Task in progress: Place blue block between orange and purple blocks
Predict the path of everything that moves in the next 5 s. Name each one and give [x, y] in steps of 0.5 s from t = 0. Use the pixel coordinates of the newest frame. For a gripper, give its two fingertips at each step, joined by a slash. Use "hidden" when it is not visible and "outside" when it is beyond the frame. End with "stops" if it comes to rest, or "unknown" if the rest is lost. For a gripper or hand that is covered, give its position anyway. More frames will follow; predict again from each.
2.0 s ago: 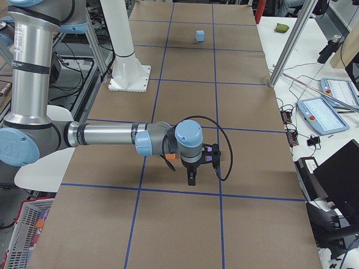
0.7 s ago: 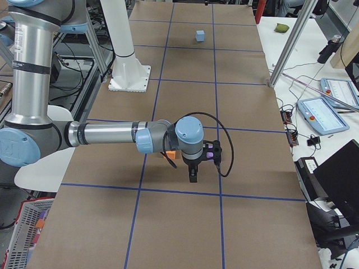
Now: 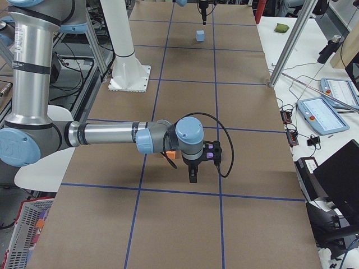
light blue block: [200, 36] [200, 36] [200, 36] [200, 37] [201, 39] [201, 48] [201, 67] [200, 72] [200, 78] stops
robot's left gripper: [203, 19]/[204, 25] [201, 26]/[201, 33] [200, 31]/[200, 37] [199, 33]/[199, 37] [201, 30]/[202, 34] [200, 47]/[201, 51] [201, 68]/[203, 72] [201, 74]/[202, 79] [201, 75]/[201, 80] [202, 71]/[201, 79] [205, 60]/[206, 66]
robot's right gripper: [194, 159]/[194, 178] [194, 159]/[194, 178] [194, 158]/[194, 178] [194, 158]/[194, 178] [197, 150]/[198, 170] [202, 139]/[201, 158] [218, 104]/[216, 122] [225, 70]/[223, 86] [222, 57]/[218, 72] [220, 51]/[216, 65] [216, 44]/[213, 58]

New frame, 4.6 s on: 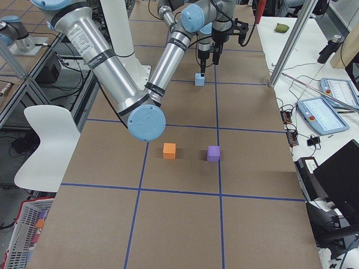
light blue block: [200, 80] [200, 80] [200, 80] [200, 80] [200, 80] [200, 80] [200, 80] [201, 76] [199, 70] [196, 80] [196, 109]
robot's left gripper: [202, 69]/[202, 76] [206, 54]/[207, 61] [206, 36]/[206, 41] [206, 24]/[205, 30] [208, 19]/[206, 24] [208, 19]/[206, 24] [208, 19]/[207, 24] [208, 19]/[206, 24] [208, 19]/[206, 24] [209, 13]/[206, 19] outside/[208, 5]
robot's right gripper: [220, 49]/[216, 64] [214, 42]/[210, 55] [208, 43]/[206, 53] [205, 58]/[205, 66] [203, 67]/[204, 75] [200, 73]/[202, 80] [199, 76]/[200, 84] [199, 78]/[199, 84] [199, 67]/[199, 72] [194, 75]/[194, 81] [193, 106]/[194, 113]

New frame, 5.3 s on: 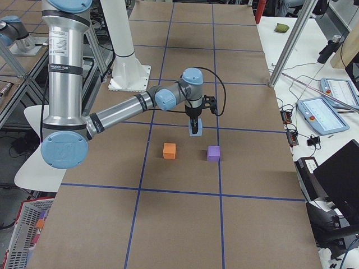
light blue block: [195, 128] [195, 135] [194, 141] [193, 147] [192, 148] [191, 149] [191, 151] [190, 151] [190, 151] [190, 151] hidden
robot's left gripper: outside/[207, 2] outside/[205, 3] outside/[205, 3] outside/[205, 3] outside/[205, 3] outside/[205, 3] outside/[205, 4] outside/[205, 4] outside/[204, 4] outside/[203, 3] outside/[200, 2]
robot's right gripper: [194, 125]/[195, 133] [197, 136]/[198, 144] [195, 141]/[196, 149] [191, 145]/[192, 153] [190, 147]/[191, 155] [189, 146]/[190, 153] [189, 147]/[189, 156] [191, 140]/[191, 153] [204, 138]/[205, 154] [199, 161]/[203, 180] [189, 171]/[191, 191]

